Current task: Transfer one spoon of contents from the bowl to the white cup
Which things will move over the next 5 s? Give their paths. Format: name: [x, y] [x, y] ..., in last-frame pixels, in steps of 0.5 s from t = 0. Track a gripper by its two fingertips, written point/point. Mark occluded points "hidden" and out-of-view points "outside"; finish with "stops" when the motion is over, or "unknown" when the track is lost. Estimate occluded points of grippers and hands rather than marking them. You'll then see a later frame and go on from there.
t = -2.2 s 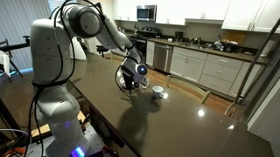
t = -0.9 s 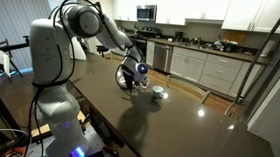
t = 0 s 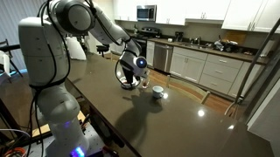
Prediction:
metal spoon: [133, 80] [133, 79] [135, 81] [137, 82] [140, 82] [143, 82] [146, 82] [149, 84] [152, 86] [154, 88] [155, 88]
gripper: [135, 76]/[134, 76] [135, 76]/[135, 76] [136, 78]/[136, 77] [139, 79]/[139, 78] [141, 78]/[141, 77] [145, 75]/[145, 75] [148, 76]/[148, 75] [152, 77]/[152, 76] [155, 81]/[155, 80] [156, 83]/[156, 83] [158, 84]/[157, 83]

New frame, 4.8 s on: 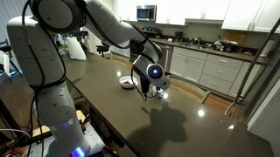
metal spoon: [154, 88] [156, 89] [159, 89] [160, 89] [161, 89] [161, 89] [162, 89] [162, 88] [162, 87] stops
gripper: [157, 84]/[157, 83] [159, 84]/[159, 83] [163, 84]/[162, 83] [163, 86]/[163, 85] [164, 84]/[164, 84] [165, 85]/[165, 85] [167, 85]/[166, 85] [166, 82]/[166, 82] stops

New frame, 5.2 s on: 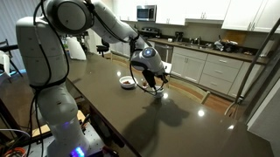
metal spoon: [162, 85] [163, 83] [162, 80] [156, 77] [151, 76] [146, 75] [141, 76] [136, 78] [135, 81] [134, 85] [133, 87]
gripper: [165, 81]/[165, 81] [165, 79]/[165, 79] [164, 76]/[164, 76] [158, 73]/[158, 72] [153, 72]/[153, 71] [147, 70]/[147, 69] [141, 70]/[141, 70] [137, 73]/[136, 72] [135, 75]/[135, 74] [133, 80]/[133, 80] [132, 82]/[132, 81]

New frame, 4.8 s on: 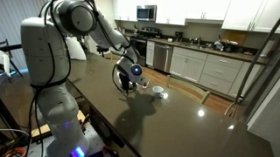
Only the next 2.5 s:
gripper: [132, 82]/[132, 81] [132, 84]/[131, 81] [136, 88]/[132, 81] [140, 87]/[135, 80] [142, 83]/[137, 76] [139, 68]/[133, 61]

